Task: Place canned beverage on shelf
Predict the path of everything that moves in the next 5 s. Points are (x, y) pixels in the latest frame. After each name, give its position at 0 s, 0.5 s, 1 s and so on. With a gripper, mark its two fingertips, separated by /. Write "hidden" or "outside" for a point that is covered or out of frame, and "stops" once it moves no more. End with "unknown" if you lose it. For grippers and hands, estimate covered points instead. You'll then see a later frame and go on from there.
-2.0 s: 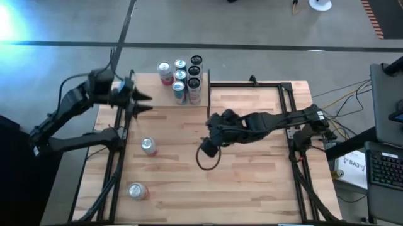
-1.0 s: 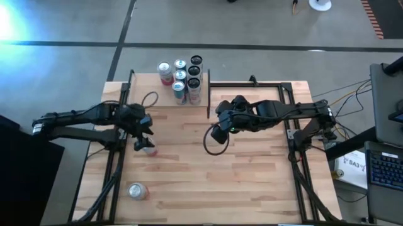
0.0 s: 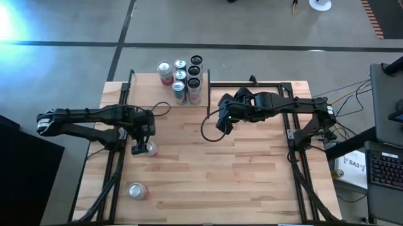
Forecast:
silver and pink can: (150, 148) (154, 143) (153, 143) (153, 143) (154, 143) (156, 142) (158, 132) (160, 116) (163, 96) (166, 87) (165, 85)
robot's left gripper: (149, 138)/(148, 151) (150, 131)/(152, 142) (155, 130)/(153, 142) (153, 133)/(149, 147) (154, 134)/(150, 147) (155, 135)/(153, 147) (158, 136)/(156, 145) (156, 114)/(157, 124) (159, 88)/(161, 97) (166, 83)/(168, 91) (163, 79)/(166, 87)
robot's right gripper: (220, 116)/(229, 102) (221, 115)/(231, 101) (222, 118)/(231, 104) (223, 123)/(232, 109) (223, 122)/(232, 109) (225, 120)/(235, 107) (226, 120)/(236, 107) (227, 119)/(238, 106) (232, 123)/(243, 110) (237, 122)/(248, 110) (240, 124)/(252, 113)

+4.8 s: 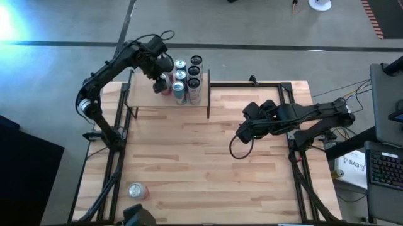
robot's left gripper: (162, 79)/(165, 87) (163, 79)/(166, 88) (162, 78)/(166, 89) (152, 74)/(156, 85) (151, 79)/(157, 89) (164, 98)/(166, 107) (170, 110)/(171, 115) (157, 113)/(157, 117) (148, 122)/(148, 125) (150, 128)/(149, 131) (151, 141)/(150, 143)
robot's right gripper: (240, 124)/(251, 113) (241, 123)/(253, 112) (241, 123)/(253, 112) (241, 123)/(253, 112) (228, 127)/(239, 116) (213, 132)/(223, 122) (201, 141)/(210, 133) (186, 148)/(196, 144) (182, 142)/(193, 136) (174, 144)/(185, 135) (172, 156)/(181, 143)

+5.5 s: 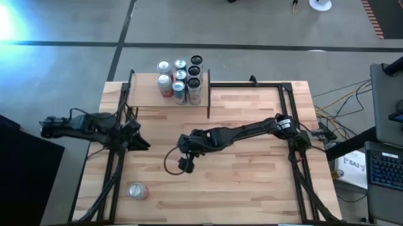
silver and pink can: (139, 191) (139, 191) (139, 191) (139, 191) (139, 191) (139, 191) (139, 191) (139, 191) (141, 190) (143, 164) (155, 126)
robot's left gripper: (150, 148)/(149, 150) (154, 158)/(154, 160) (168, 162)/(167, 165) (162, 162)/(162, 169) (148, 174)/(146, 184) (144, 174)/(142, 188) (136, 184)/(134, 199) (135, 186)/(136, 201) (137, 186)/(139, 196) (138, 161)/(138, 172) (149, 124)/(147, 133)
robot's right gripper: (179, 160)/(185, 146) (196, 163)/(197, 148) (196, 155)/(199, 145) (198, 163)/(202, 152) (196, 162)/(200, 150) (196, 160)/(199, 149) (196, 160)/(200, 149) (198, 160)/(201, 148) (198, 159)/(202, 148) (201, 160)/(204, 148) (205, 159)/(209, 148)

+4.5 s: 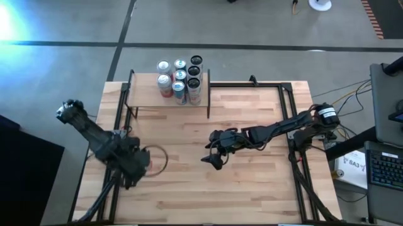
silver and pink can: (143, 164) (155, 126) (159, 115) (163, 104) (165, 96) stops
robot's left gripper: (138, 161)/(138, 172) (149, 124)/(147, 133) (159, 97)/(157, 107) (160, 95)/(157, 104) (162, 95)/(159, 104) (161, 90)/(159, 99) (160, 90)/(159, 100) (162, 89)/(161, 101) (160, 83)/(160, 97) (158, 77)/(161, 92) (153, 79)/(160, 92)
robot's right gripper: (201, 160)/(204, 148) (205, 159)/(209, 148) (208, 162)/(215, 152) (209, 162)/(216, 151) (211, 164)/(218, 152) (212, 163)/(219, 151) (212, 163)/(219, 151) (213, 164)/(219, 152) (214, 163)/(220, 151) (214, 164)/(220, 152) (213, 148)/(221, 136)

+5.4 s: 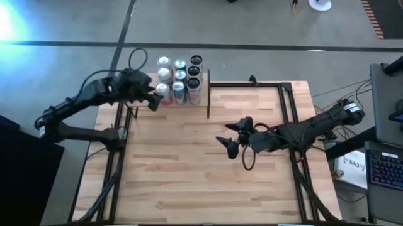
robot's left gripper: (155, 89)/(163, 96) (155, 85)/(165, 92) (155, 85)/(166, 91) (160, 89)/(170, 95) (161, 90)/(167, 97) (162, 91)/(166, 98) (164, 91)/(167, 99) (163, 91)/(168, 99) (160, 90)/(165, 100) (155, 80)/(162, 91) (142, 78)/(150, 88)

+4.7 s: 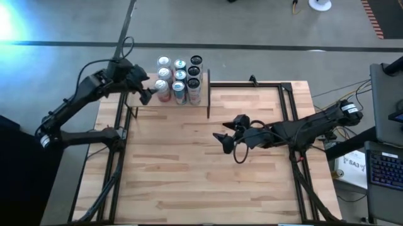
robot's left gripper: (150, 80)/(158, 90) (144, 83)/(150, 91) (152, 98)/(151, 107) (151, 112)/(151, 114) (157, 125)/(157, 125) (161, 123)/(161, 123) (155, 122)/(155, 122) (159, 126)/(159, 126) (161, 134)/(161, 134) stops
robot's right gripper: (213, 134)/(222, 124) (218, 131)/(225, 118) (221, 131)/(225, 122) (251, 115)/(251, 115) (254, 119)/(254, 119) (249, 127)/(249, 127) (260, 125)/(260, 125) (257, 128)/(257, 128) (254, 130)/(254, 130) stops

